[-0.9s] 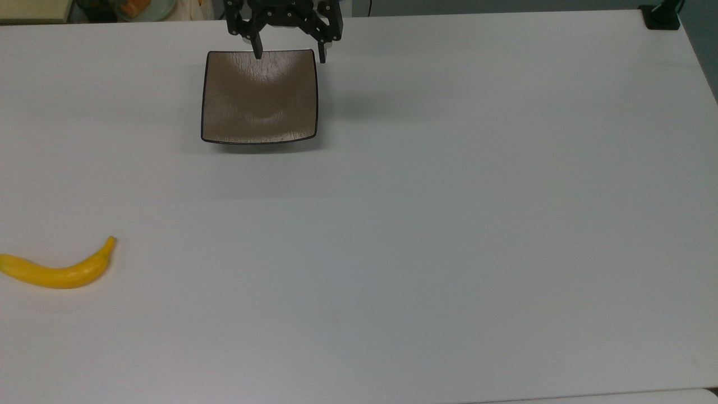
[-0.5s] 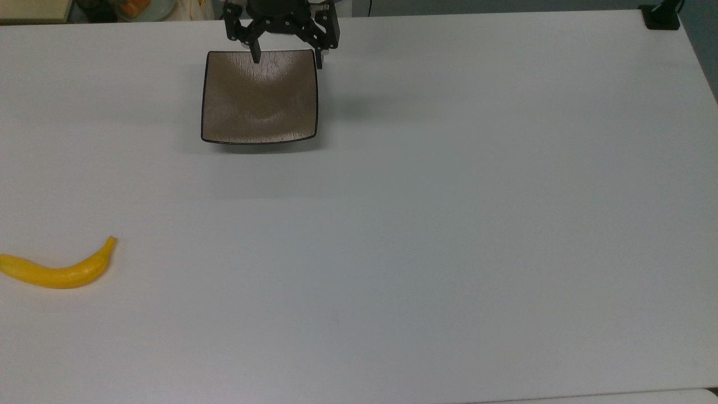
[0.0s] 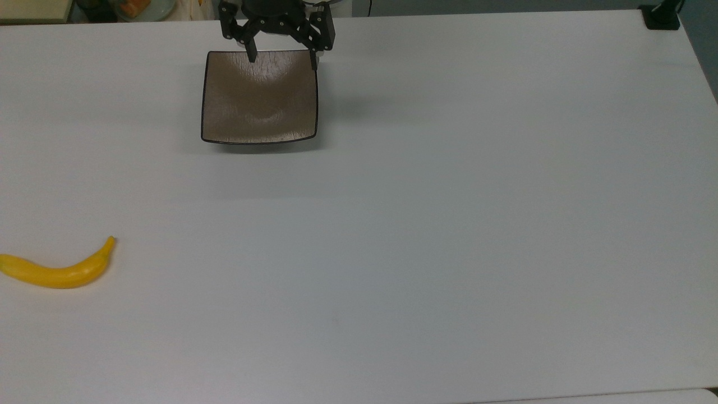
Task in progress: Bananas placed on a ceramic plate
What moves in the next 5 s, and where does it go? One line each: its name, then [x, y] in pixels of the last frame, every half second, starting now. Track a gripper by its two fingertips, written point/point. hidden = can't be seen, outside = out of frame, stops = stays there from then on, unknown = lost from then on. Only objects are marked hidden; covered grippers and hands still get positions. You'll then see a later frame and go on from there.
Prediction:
yellow banana: [57, 272] [57, 272] [57, 272] [57, 272] [57, 272] [57, 272] [57, 272] [51, 274] [39, 272] [64, 246] [115, 211]
gripper: [255, 59]/[312, 65] [236, 83]/[289, 99] [172, 136]/[210, 165] [99, 174]/[122, 211] [59, 204]/[76, 242] [47, 232]/[63, 269] [63, 253]/[79, 288] [65, 272]/[71, 285] [53, 271]/[59, 284] [77, 242]/[86, 255] [137, 201]/[149, 211]

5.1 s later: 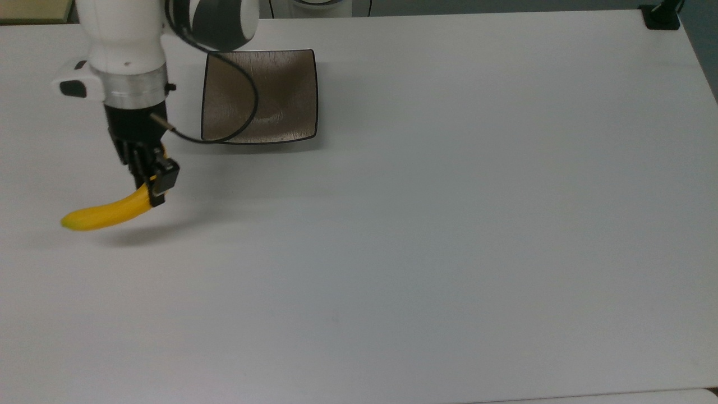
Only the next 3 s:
yellow banana: [121, 206] [173, 158] [212, 107] [251, 97] stops
gripper: [144, 195]/[155, 206] [196, 139]/[210, 147] [231, 83]/[248, 92] [224, 63]/[267, 84] [219, 68]/[273, 79] [241, 52]/[300, 52] [258, 57]/[316, 58]

